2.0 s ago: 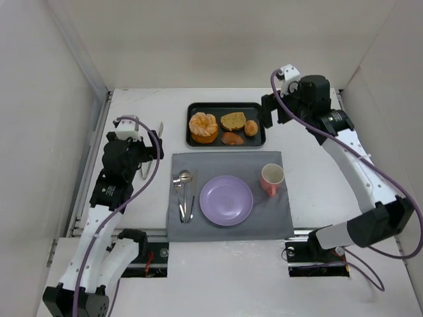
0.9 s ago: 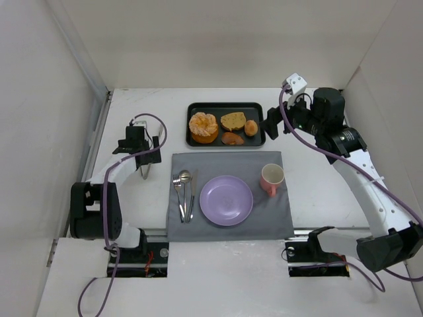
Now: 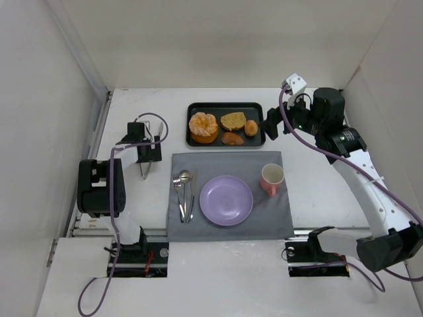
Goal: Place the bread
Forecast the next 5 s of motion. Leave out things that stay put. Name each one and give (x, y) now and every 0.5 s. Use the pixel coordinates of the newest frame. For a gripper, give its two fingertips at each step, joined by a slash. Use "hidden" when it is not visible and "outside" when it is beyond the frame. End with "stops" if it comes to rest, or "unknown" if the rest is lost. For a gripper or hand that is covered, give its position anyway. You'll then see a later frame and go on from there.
metal tongs: (149, 149) (149, 149) (147, 147) (148, 136) (164, 129) (186, 127) (210, 130) (232, 129) (237, 127) (239, 128) (240, 129)
robot's left gripper: (136, 160)/(157, 158) (141, 159)/(156, 158) (142, 158)/(152, 157) (148, 144)/(151, 144) (160, 135)/(163, 135) (179, 135)/(188, 137) (209, 138)/(217, 141) (225, 130)/(233, 134) (230, 129)/(239, 133) (231, 130)/(239, 134) (232, 131)/(241, 136)
robot's right gripper: (259, 123)/(278, 108) (259, 123)/(278, 108) (259, 123)/(278, 108) (259, 123)/(278, 108) (259, 124)/(278, 108) (261, 121)/(281, 107) (275, 110)/(301, 97) (281, 104)/(309, 94) stops

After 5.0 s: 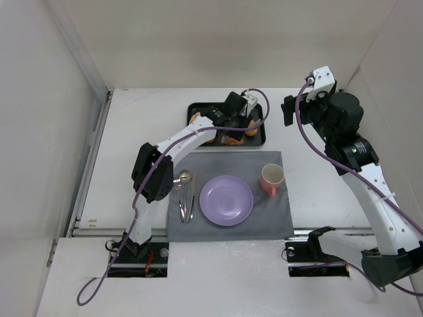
small oval bread roll: (251, 128) (251, 128) (252, 128) (253, 128) (248, 146) (232, 169) (228, 189) (229, 200) stops
metal tongs: (240, 129) (240, 129) (240, 130) (239, 131) (229, 156) (214, 176) (212, 194) (216, 205) (216, 202) (210, 188) (194, 170)
robot's left gripper: (232, 131)/(241, 136) (232, 134)/(238, 138) (233, 135)/(238, 138) (234, 131)/(239, 134) (224, 150)/(230, 153) (206, 177)/(212, 180) (207, 197)/(213, 200) (209, 204)/(217, 210) (208, 203)/(218, 209) (208, 194)/(218, 200) (185, 160)/(194, 162)

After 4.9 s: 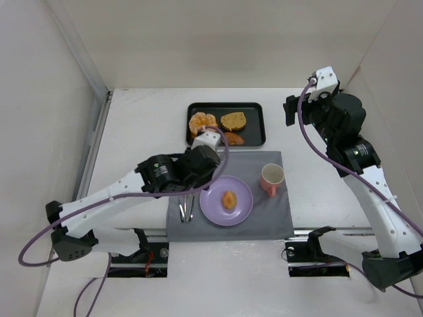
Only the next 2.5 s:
metal tongs: (200, 174) (175, 158) (150, 142) (139, 137) (140, 141) (140, 145)
robot's left gripper: (198, 174)/(207, 177) (145, 137)/(154, 136) (133, 141)/(141, 140) (133, 149)/(144, 147) (132, 156)/(146, 154) (128, 140)/(151, 136)

